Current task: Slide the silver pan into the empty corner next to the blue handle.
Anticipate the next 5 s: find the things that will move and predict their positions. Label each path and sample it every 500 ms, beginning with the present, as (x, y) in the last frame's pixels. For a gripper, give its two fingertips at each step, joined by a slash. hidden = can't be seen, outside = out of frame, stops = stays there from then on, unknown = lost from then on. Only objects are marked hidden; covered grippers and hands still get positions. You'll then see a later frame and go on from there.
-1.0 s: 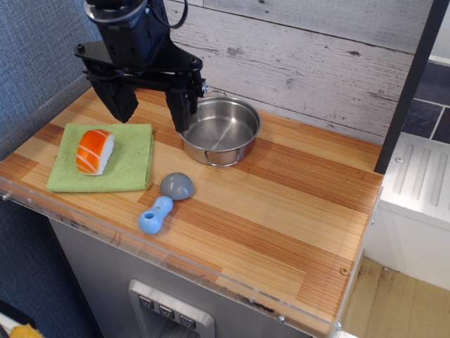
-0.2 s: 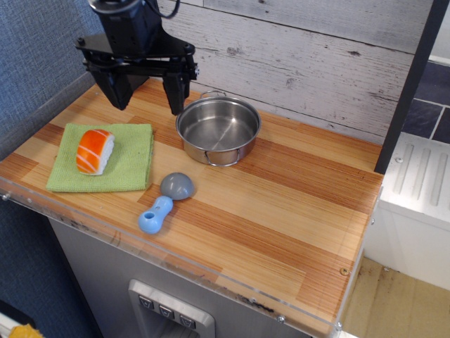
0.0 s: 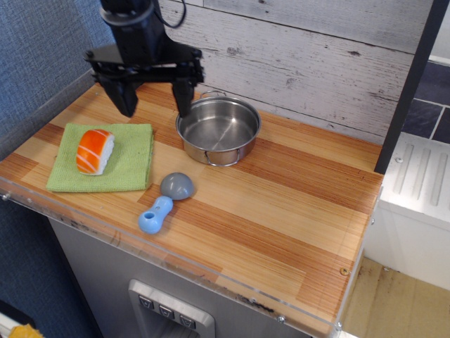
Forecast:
silver pan: (219, 130) (219, 130) (219, 130) (222, 130) (228, 130) (238, 133) (257, 137) (272, 149) (274, 197) (284, 222) (287, 236)
black robot gripper: (129, 116)/(184, 117) (145, 136)/(197, 134) (165, 147)/(212, 140) (178, 147)/(202, 142) (187, 147)/(198, 143) (193, 147)/(204, 143) (204, 146)/(216, 146) (212, 154)/(225, 156) (213, 199)/(225, 202) (224, 221)/(236, 226) (228, 234)/(240, 239)

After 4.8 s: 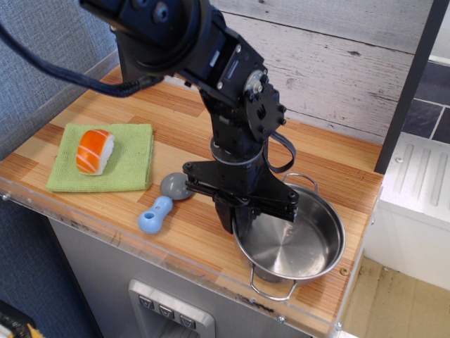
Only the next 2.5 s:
silver pan: (289, 235) (284, 238) (281, 240) stops
black robot gripper: (231, 233)/(241, 237) (225, 237)/(239, 241) (216, 235)/(244, 243) (208, 219)/(256, 235) (205, 192)/(262, 212) (200, 156)/(262, 174)

